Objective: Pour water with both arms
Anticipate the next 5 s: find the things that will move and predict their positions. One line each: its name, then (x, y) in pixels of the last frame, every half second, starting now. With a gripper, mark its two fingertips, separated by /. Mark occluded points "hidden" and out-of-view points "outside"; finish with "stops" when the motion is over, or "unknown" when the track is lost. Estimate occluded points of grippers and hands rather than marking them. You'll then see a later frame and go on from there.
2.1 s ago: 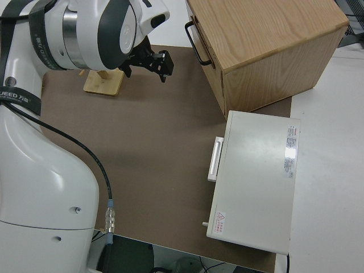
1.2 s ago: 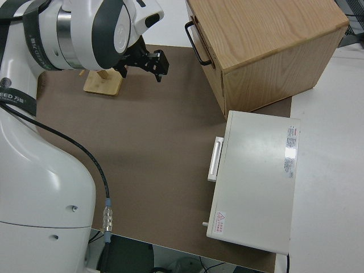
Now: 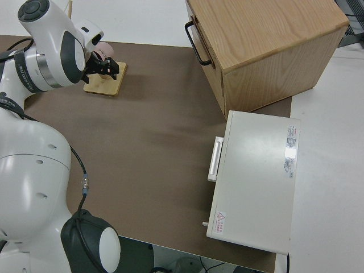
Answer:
pink mug: (102, 53) (102, 53) (102, 53) (102, 53) (105, 54) (109, 55) (113, 56) (120, 60) (127, 64) (103, 89) (73, 109)
robot's right gripper: (115, 78)/(90, 81) (115, 65)/(91, 70) (115, 57)/(96, 63) (109, 55)/(102, 58) (108, 53)/(107, 54) (112, 52)/(110, 53) (121, 50)/(119, 51) (135, 50)/(133, 51) (137, 59)/(136, 60) (118, 87)/(116, 87) (80, 112)/(78, 112)

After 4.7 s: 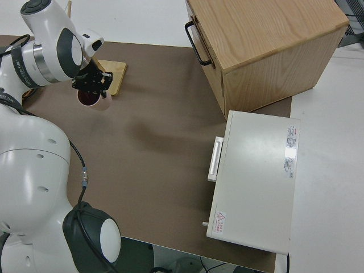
pink mug: (94, 97) (62, 114) (42, 125) (42, 126) stops
robot's left gripper: outside outside outside outside outside outside outside outside outside (8, 144)/outside (14, 145)/(3, 142)
robot's right gripper: (105, 96)/(103, 96) (69, 119)/(67, 118) (48, 132)/(46, 132) (49, 135)/(47, 134) (52, 136)/(43, 132) (47, 130)/(28, 120) (54, 116)/(33, 104) (96, 98)/(71, 92) (135, 93)/(105, 88) (148, 91)/(116, 86) (153, 91)/(121, 86)

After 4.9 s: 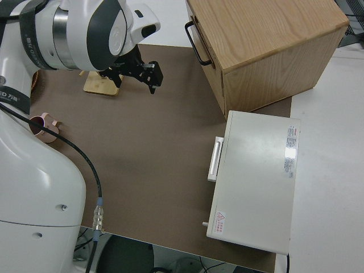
robot's left gripper: (12, 145)/(1, 142) (15, 148)/(4, 145) (18, 147)/(6, 144) (17, 148)/(5, 145) (17, 148)/(5, 145) (16, 149)/(4, 145) (16, 148)/(3, 145) (16, 148)/(3, 145) (15, 148)/(3, 144) (22, 149)/(9, 145) (21, 147)/(9, 143)
robot's right gripper: (152, 91)/(120, 86) (154, 91)/(123, 85) (171, 92)/(140, 84) (171, 92)/(139, 87) (180, 92)/(148, 86) (177, 92)/(145, 86) (169, 91)/(137, 86) stops

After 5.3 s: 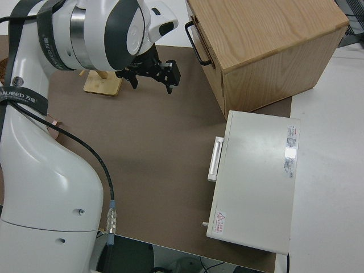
robot's left gripper: (16, 138)/(4, 136) outside outside outside outside outside outside outside outside outside outside

